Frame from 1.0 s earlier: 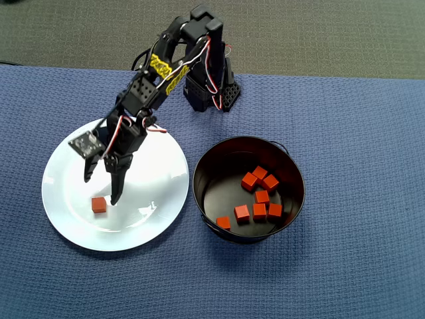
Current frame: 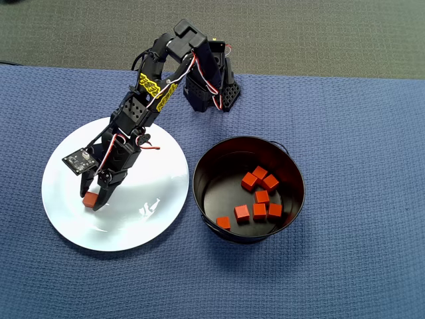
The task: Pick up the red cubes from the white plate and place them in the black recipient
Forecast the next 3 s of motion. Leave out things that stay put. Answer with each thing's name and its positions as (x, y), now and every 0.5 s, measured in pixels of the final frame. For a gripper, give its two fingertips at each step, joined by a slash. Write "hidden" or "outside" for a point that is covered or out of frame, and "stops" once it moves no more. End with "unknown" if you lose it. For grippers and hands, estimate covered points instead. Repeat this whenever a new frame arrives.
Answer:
red cube: (91, 200) (89, 199) (112, 163) (191, 180) (270, 197) stops
red cube: (262, 197) (262, 197) (262, 197) (257, 196) (252, 195) stops
gripper: (83, 201)/(88, 206) (83, 201)/(85, 202) (103, 165)/(104, 166) (229, 167)/(236, 176) (192, 149)/(194, 155) (200, 145)/(200, 149) (201, 147)/(201, 150)

